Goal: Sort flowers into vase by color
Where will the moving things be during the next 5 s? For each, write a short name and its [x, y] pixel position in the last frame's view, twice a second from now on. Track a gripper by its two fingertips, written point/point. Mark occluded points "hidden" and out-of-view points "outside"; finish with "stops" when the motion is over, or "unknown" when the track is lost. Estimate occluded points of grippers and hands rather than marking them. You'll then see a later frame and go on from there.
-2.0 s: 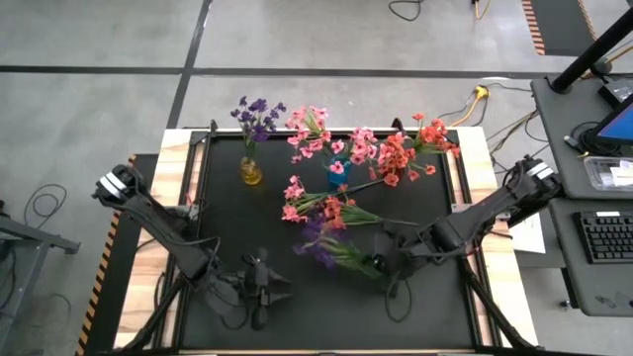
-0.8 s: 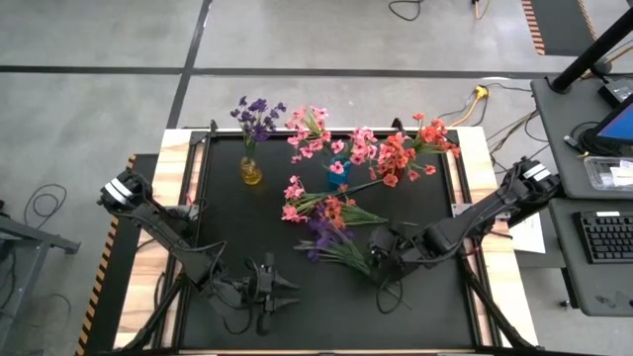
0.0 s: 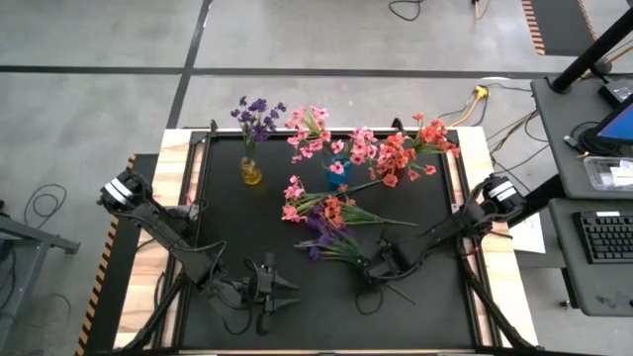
purple flower bunch: [344, 258] [330, 260] [316, 261] [300, 272] [284, 283] [282, 267] [252, 221] [227, 194] [223, 188] [227, 181] [232, 173]
left gripper: [301, 288]/[301, 301] [301, 282]/[301, 297] [302, 277]/[302, 294] [305, 275]/[306, 292] [308, 274]/[310, 291] [308, 267]/[309, 273] [279, 227]/[280, 230] [257, 201]/[258, 204] [256, 194]/[257, 197] [257, 187]/[258, 190] [258, 179]/[259, 182]
right gripper: [360, 269]/[364, 264] [355, 267]/[357, 262] [349, 264]/[349, 260] [333, 271]/[333, 267] [318, 278]/[318, 274] [321, 278]/[323, 258] [332, 262]/[336, 240] [334, 257]/[339, 236] stops

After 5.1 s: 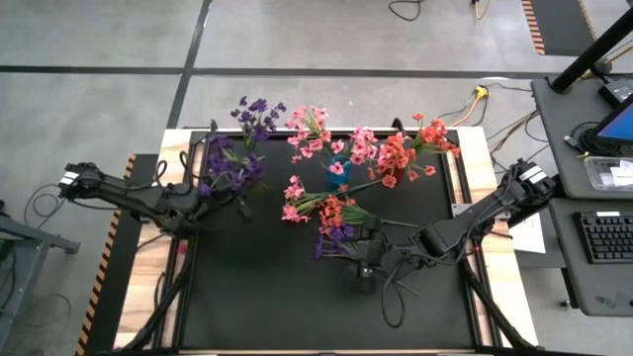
purple flower bunch: [232, 171] [233, 151] [233, 139] [233, 135] [233, 134] [234, 135] [236, 139] [241, 145] [247, 150] stops
left gripper: [258, 178]/[259, 181] [254, 156]/[255, 159] [252, 146]/[253, 149] [250, 143]/[251, 146] [249, 142]/[250, 145] [248, 143]/[249, 146] [248, 146]/[249, 149] [248, 152]/[250, 155] [247, 156]/[252, 164] [242, 154]/[251, 170] [234, 155]/[244, 173]

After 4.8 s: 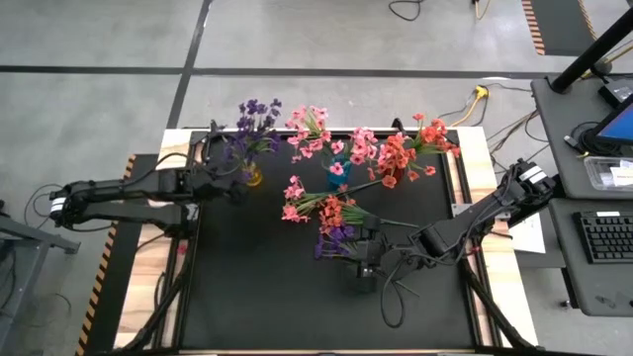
left gripper: [238, 153]/[248, 171] [228, 156]/[240, 175] [224, 176]/[235, 193] [225, 191]/[236, 206] [231, 201]/[242, 216] [240, 212]/[251, 227] [248, 223]/[259, 238] [252, 227]/[263, 243] stops
right gripper: [334, 257]/[339, 236] [336, 257]/[341, 236] [353, 260]/[358, 239] [364, 261]/[368, 241] [365, 259]/[369, 240] [366, 256]/[370, 236] [367, 252]/[371, 233] [366, 244]/[370, 225] [363, 232]/[365, 213] [361, 228]/[363, 215] [363, 225]/[364, 221]

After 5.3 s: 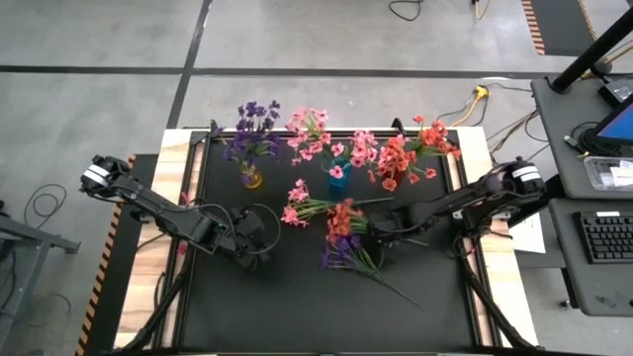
orange flower bunch: [363, 224] [355, 222] [345, 226] [344, 224] [349, 217] [348, 226] [352, 233] [353, 233] [353, 228] stops
pink flower bunch: [320, 205] [318, 207] [315, 215] [312, 223] [307, 231] stops
left gripper: [252, 227]/[263, 243] [264, 229]/[272, 248] [281, 233]/[285, 255] [294, 235]/[295, 258] [303, 234]/[305, 257] [320, 234]/[323, 256] [339, 234]/[344, 257] [343, 231]/[349, 254] [336, 225]/[344, 248] [328, 220]/[339, 242] [328, 220]/[338, 242]
right gripper: [370, 229]/[371, 225] [374, 229]/[375, 225] [369, 232]/[370, 228] [364, 231]/[364, 227] [362, 228]/[362, 224] [353, 234]/[353, 230] [349, 241]/[349, 237] [347, 240]/[347, 236] [347, 235]/[347, 231] stops

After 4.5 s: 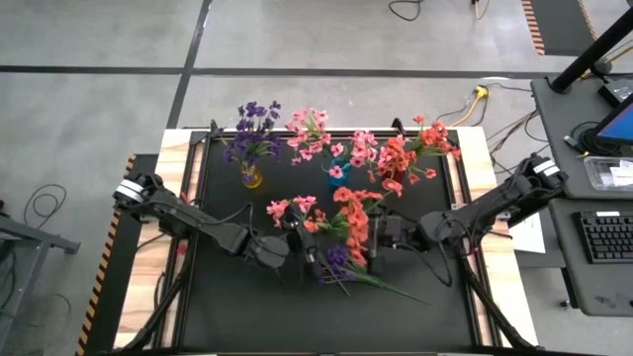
orange flower bunch: [353, 223] [354, 227] [369, 214] [405, 179] [428, 160] [435, 152] [439, 145] [439, 140] [437, 137] [435, 136] [430, 136]
left gripper: [328, 220]/[339, 242] [328, 220]/[338, 242] [317, 209]/[328, 231] [290, 183]/[306, 204] [266, 169]/[288, 186] [257, 168]/[282, 184] [256, 172]/[282, 188] stops
right gripper: [346, 230]/[347, 226] [343, 233]/[344, 230] [355, 225]/[356, 222] [390, 200]/[392, 197] [406, 181]/[408, 178] [410, 170]/[412, 167] [413, 162]/[416, 159] [415, 155]/[418, 152] [414, 152]/[417, 149] [413, 152]/[416, 149] [409, 153]/[412, 150]

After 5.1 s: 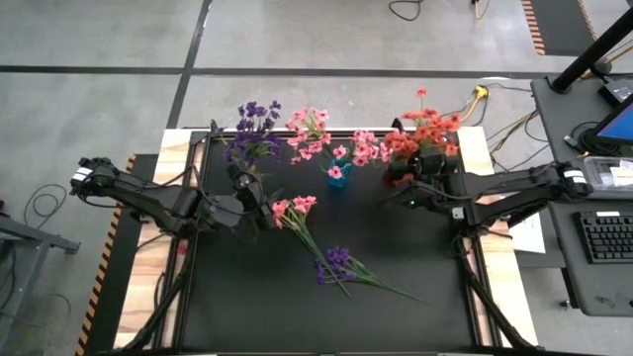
orange flower bunch: [429, 136] [423, 138] [419, 143] [414, 148] [408, 153] [409, 155] [409, 161] [408, 166] [408, 170] [406, 173] [404, 176]
right gripper: [408, 153]/[411, 150] [405, 155]/[408, 152] [402, 159]/[405, 156] [399, 163]/[402, 160] [397, 167]/[400, 164] [394, 173]/[404, 159] [399, 175]/[409, 157] [404, 175]/[414, 157] [407, 175]/[418, 157] stops

